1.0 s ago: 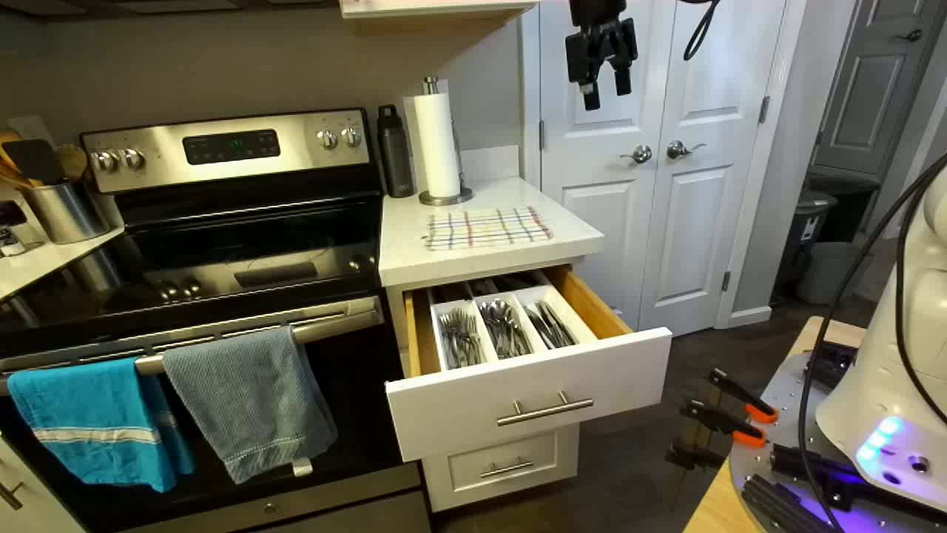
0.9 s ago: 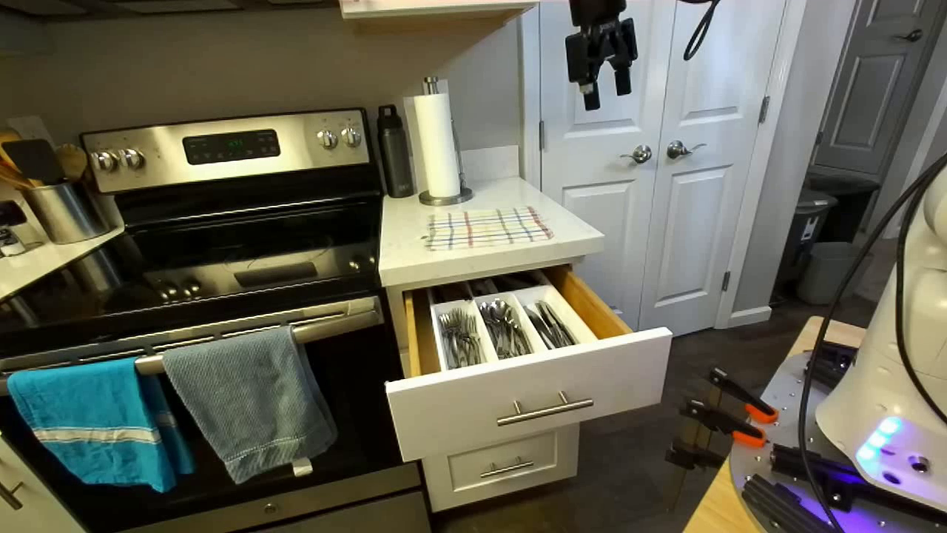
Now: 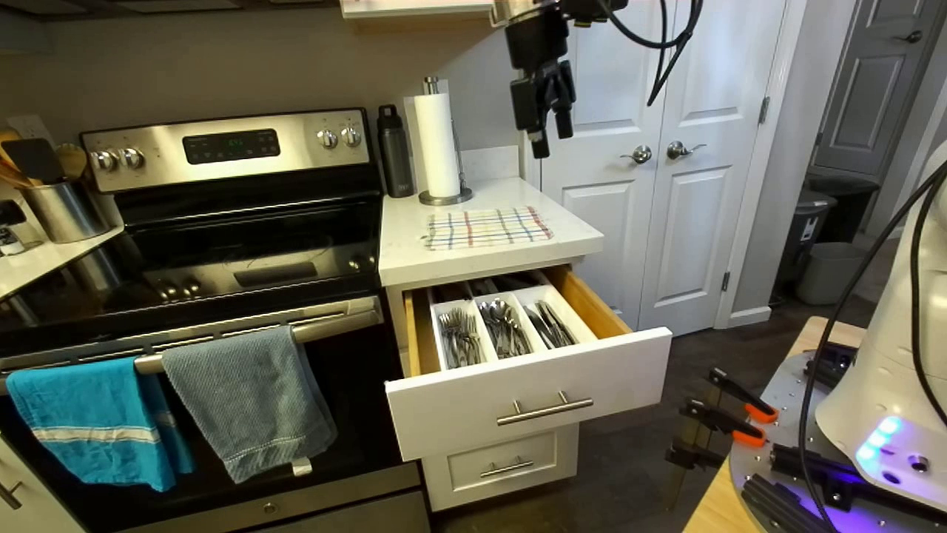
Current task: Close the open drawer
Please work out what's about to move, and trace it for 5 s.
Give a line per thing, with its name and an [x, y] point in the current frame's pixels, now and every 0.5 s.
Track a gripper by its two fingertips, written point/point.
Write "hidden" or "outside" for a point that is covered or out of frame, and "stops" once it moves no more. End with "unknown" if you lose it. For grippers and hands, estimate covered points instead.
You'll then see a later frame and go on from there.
white cutlery drawer: [518, 355] [518, 355] [518, 355] [518, 355] [518, 355] [518, 355] [518, 355] [518, 355] [516, 352] [513, 345] [503, 324]
black robot gripper: [542, 157]/[565, 136] [487, 249]/[501, 218] [465, 326]/[476, 290] [464, 360]/[473, 321] [462, 366]/[471, 327] [449, 425]/[455, 377] [408, 510]/[418, 473] [403, 524]/[411, 470] [423, 496]/[431, 438] [449, 468]/[449, 417] [484, 400]/[481, 364]

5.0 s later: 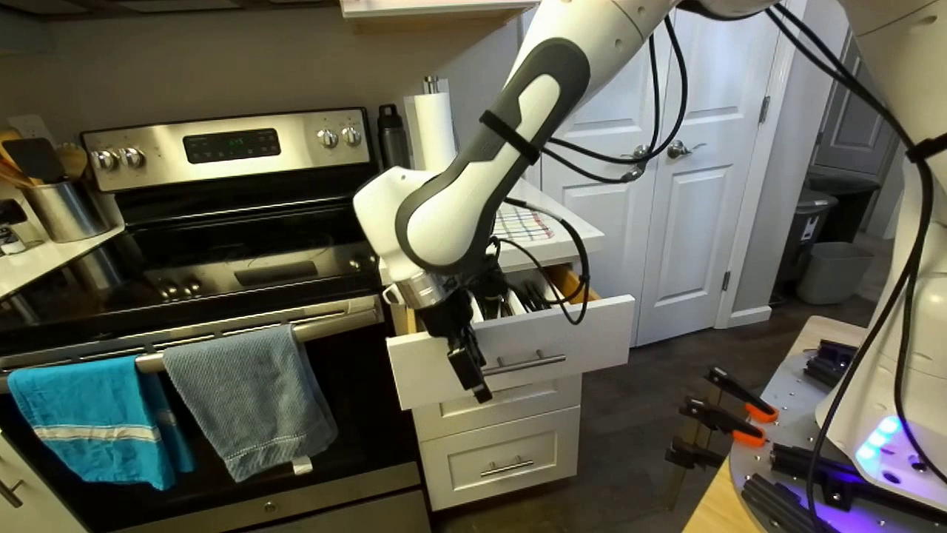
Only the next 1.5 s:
white cutlery drawer: [503, 324] [486, 291] [483, 285] [482, 284]
black robot gripper: [484, 400]/[481, 364] [487, 321]/[492, 300] [482, 308]/[489, 291] [481, 306]/[488, 290]

